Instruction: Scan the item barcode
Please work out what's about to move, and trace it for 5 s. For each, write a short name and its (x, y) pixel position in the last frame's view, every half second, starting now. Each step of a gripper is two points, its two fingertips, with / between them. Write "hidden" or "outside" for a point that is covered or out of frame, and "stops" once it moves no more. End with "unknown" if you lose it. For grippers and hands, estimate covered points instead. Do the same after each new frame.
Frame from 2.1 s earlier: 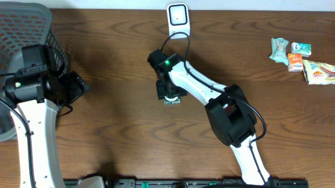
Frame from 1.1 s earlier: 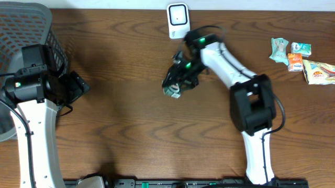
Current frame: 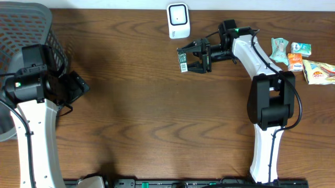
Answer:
small dark green box with round white label: (183, 61) (185, 58) (185, 57) (185, 57) (182, 62) (178, 44) (178, 10) (178, 4) (178, 5) hidden hidden
robot's right gripper: (179, 52)/(181, 66) (181, 48)/(182, 63) (182, 47)/(184, 62) (181, 49)/(184, 63) (176, 55)/(184, 64) (174, 38)/(185, 41) (176, 1)/(189, 2) outside (173, 4)/(186, 4) (172, 8)/(185, 8) outside/(242, 1)

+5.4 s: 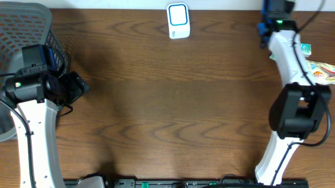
robot's right gripper: (277, 27)/(295, 32) (290, 39)/(315, 48) (278, 38)/(306, 49) (250, 59)/(281, 69) (250, 99)/(281, 108) (250, 102)/(281, 111) (251, 102)/(282, 111) (265, 99)/(295, 110) (248, 105)/(278, 108) (238, 110)/(268, 106) (235, 108)/(264, 103)

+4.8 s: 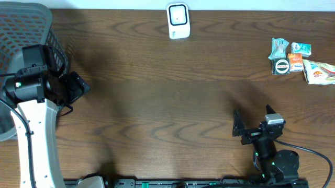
robot's right gripper: (236, 110)/(265, 105) (235, 107)/(263, 103) (237, 107)/(265, 105) (240, 107)/(269, 106) stops

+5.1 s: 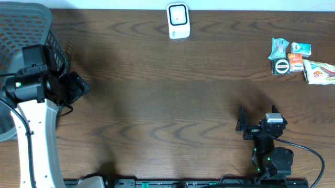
robot's left gripper: (55, 108)/(80, 89) (55, 108)/(80, 89) (55, 108)/(80, 89) (55, 108)/(80, 89) (55, 108)/(80, 89) (55, 108)/(79, 89) (73, 92)/(102, 82) (82, 114)/(111, 108) (85, 125)/(113, 119) (88, 121)/(114, 118) (92, 110)/(118, 110)

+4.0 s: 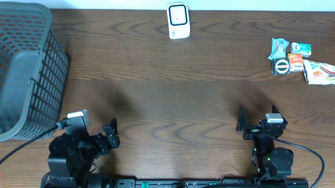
robot's left gripper: (85, 125)/(113, 119) (88, 121)/(114, 118) (92, 110)/(118, 110) (93, 105)/(120, 106) (91, 101)/(118, 102) (87, 102)/(113, 101) (90, 108)/(115, 105) stops

